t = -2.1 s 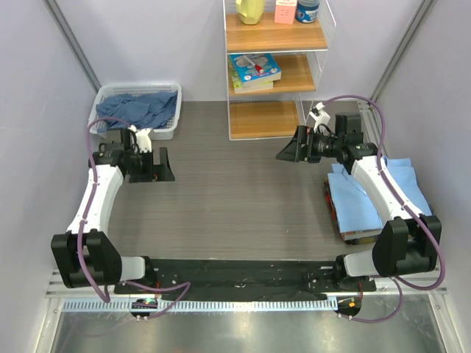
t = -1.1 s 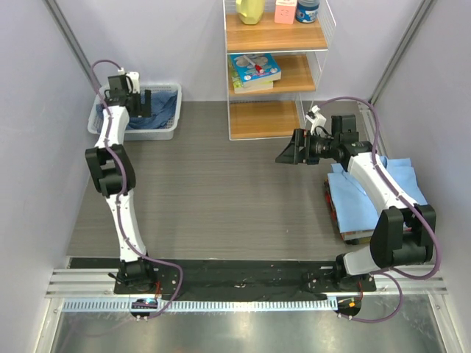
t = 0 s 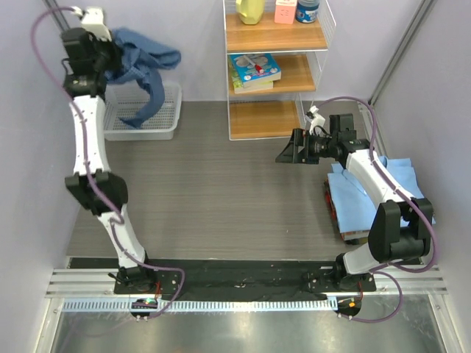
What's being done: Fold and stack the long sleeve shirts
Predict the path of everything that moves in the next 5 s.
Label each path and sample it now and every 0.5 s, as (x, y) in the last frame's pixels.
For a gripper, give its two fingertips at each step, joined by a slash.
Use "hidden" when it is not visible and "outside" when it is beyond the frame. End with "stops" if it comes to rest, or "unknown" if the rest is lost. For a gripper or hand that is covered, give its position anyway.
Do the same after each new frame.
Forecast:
dark blue checked long sleeve shirt: (141, 69) (181, 107) (204, 179) (205, 177) (211, 165) (218, 173) (237, 181) (247, 209) (248, 208) (252, 187) (260, 161)
robot's left gripper: (121, 50)/(122, 50) (123, 100)/(140, 102) (146, 177)/(162, 181) (169, 202)/(173, 203) (139, 141)/(139, 141) (131, 157)/(132, 157) (209, 203)/(209, 203) (185, 162)/(192, 165) (174, 191)/(184, 200) (192, 209)/(195, 224) (210, 190)/(216, 203)
robot's right gripper: (276, 160)/(291, 161) (276, 159)/(291, 158) (254, 179)/(269, 170) (247, 192)/(250, 188) (271, 138)/(271, 138) (282, 159)/(283, 159) (271, 124)/(272, 122) (280, 184)/(293, 168) (262, 244)/(266, 223) (267, 167)/(267, 166) (265, 107)/(265, 107)

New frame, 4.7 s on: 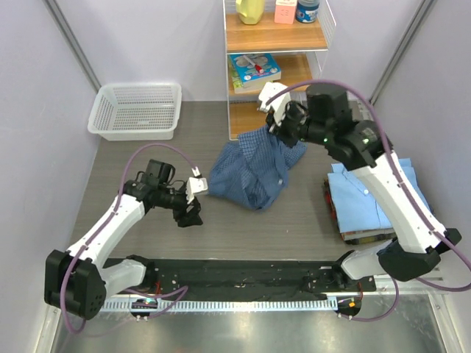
dark blue checked long sleeve shirt: (256, 168) (262, 156) (267, 146) (268, 138) (266, 132) (268, 128) (282, 142) (286, 145) (286, 145) (280, 141) (249, 140)
robot's left gripper: (200, 207)/(203, 222) (219, 189)/(225, 203) (237, 170)/(243, 183) (240, 177)/(240, 177) (216, 146)/(216, 146) (158, 72)/(159, 72) (199, 136)/(210, 154) (239, 170)/(244, 183) (251, 174)/(256, 186) (245, 169)/(245, 169) (143, 117)/(143, 117)
robot's right gripper: (267, 129)/(267, 129) (265, 101)/(265, 101) (271, 88)/(271, 88) (283, 70)/(284, 70) (303, 59)/(304, 59) (313, 56)/(313, 56) (323, 70)/(324, 70) (318, 81)/(318, 81) (318, 78)/(319, 77) (326, 78)/(326, 78) (340, 89)/(340, 89)

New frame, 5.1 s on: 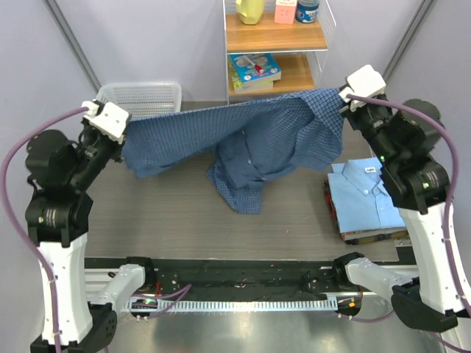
dark blue checked long sleeve shirt: (243, 140) (219, 131) (247, 153) (242, 191) (224, 210) stops
robot's left gripper: (128, 117)/(128, 117) (137, 88)/(137, 88) (128, 115)/(129, 115) (154, 221)/(155, 223) (160, 181)/(166, 197) (167, 200)/(169, 203) (153, 206)/(155, 211) (167, 158)/(173, 165) (167, 167)/(173, 174) (164, 166)/(171, 173) (162, 166)/(168, 173)
robot's right gripper: (349, 86)/(349, 86) (310, 43)/(310, 43) (364, 71)/(365, 70) (298, 228)/(297, 217) (290, 191)/(296, 181) (295, 209)/(298, 206) (289, 193)/(293, 188) (282, 145)/(295, 142) (280, 154)/(289, 152) (282, 154)/(293, 151) (283, 152)/(287, 151)

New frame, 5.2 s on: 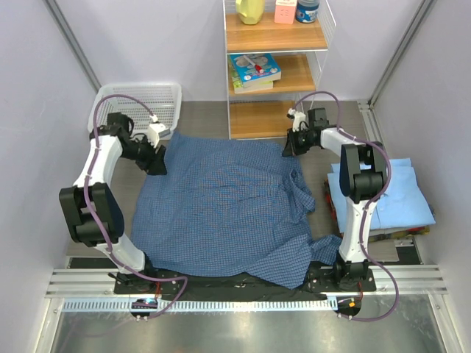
dark blue checked long sleeve shirt: (224, 211) (222, 219) (221, 227) stops
robot's left gripper: (161, 166)/(167, 172) (158, 167)/(165, 174) (157, 171)/(164, 177) (157, 166)/(164, 171) (162, 159)/(169, 166) (180, 168)/(193, 188) (203, 173)/(220, 186) (208, 150)/(209, 150) (203, 157)/(203, 157) (206, 219)/(206, 219) (202, 223)/(201, 223)
robot's right gripper: (283, 155)/(283, 155) (231, 176)/(231, 176) (242, 192)/(250, 177) (250, 195)/(258, 188) (246, 151)/(246, 151) (228, 185)/(228, 185) (222, 153)/(222, 153) (236, 139)/(236, 149) (243, 151)/(249, 130) (225, 201)/(212, 175) (213, 205)/(213, 205)

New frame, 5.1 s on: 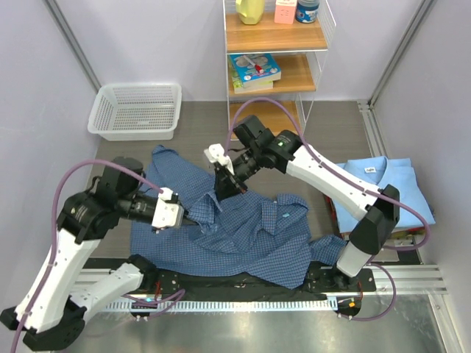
dark blue checked long sleeve shirt: (219, 227) (223, 209) (224, 201) (218, 204) (211, 209) (208, 213) (207, 211) (206, 204) (207, 203) (208, 202) (211, 197)
robot's left gripper: (200, 221)/(199, 223) (161, 154)/(177, 168) (158, 204)/(165, 212) (135, 222)/(139, 225) (154, 141)/(170, 159) (195, 139)/(206, 164) (210, 144)/(210, 145) (204, 99)/(204, 99) (201, 97)/(201, 97) (199, 96)/(199, 96) (202, 98)/(202, 98)
robot's right gripper: (212, 200)/(212, 200) (271, 68)/(271, 68) (269, 56)/(269, 56) (245, 56)/(245, 56) (223, 104)/(223, 104) (208, 137)/(208, 137) (210, 143)/(215, 123) (254, 162)/(263, 158) (236, 183)/(244, 182) (257, 159)/(257, 159) (275, 144)/(277, 142)

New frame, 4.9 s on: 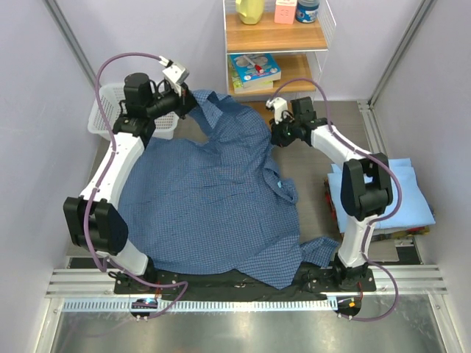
dark blue checked long sleeve shirt: (211, 197) (212, 198) (214, 198) (224, 199) (228, 203) (228, 206) (228, 206) (229, 206) (229, 211) stops
robot's left gripper: (202, 97)/(202, 97) (204, 100)/(204, 101) (206, 105)/(206, 105) (207, 106)/(207, 106) (224, 121)/(224, 121) (234, 122)/(234, 123) (231, 122)/(234, 128) (171, 173)/(176, 181) (161, 198)/(165, 203) (152, 148)/(159, 165) (185, 150)/(180, 166)
robot's right gripper: (273, 142)/(274, 141) (274, 154)/(286, 146) (263, 190)/(272, 178) (306, 179)/(319, 172) (280, 136)/(297, 123) (245, 131)/(255, 109) (246, 120)/(246, 120) (268, 126)/(268, 126) (292, 157)/(292, 157) (297, 180)/(297, 180) (298, 180)/(298, 180)

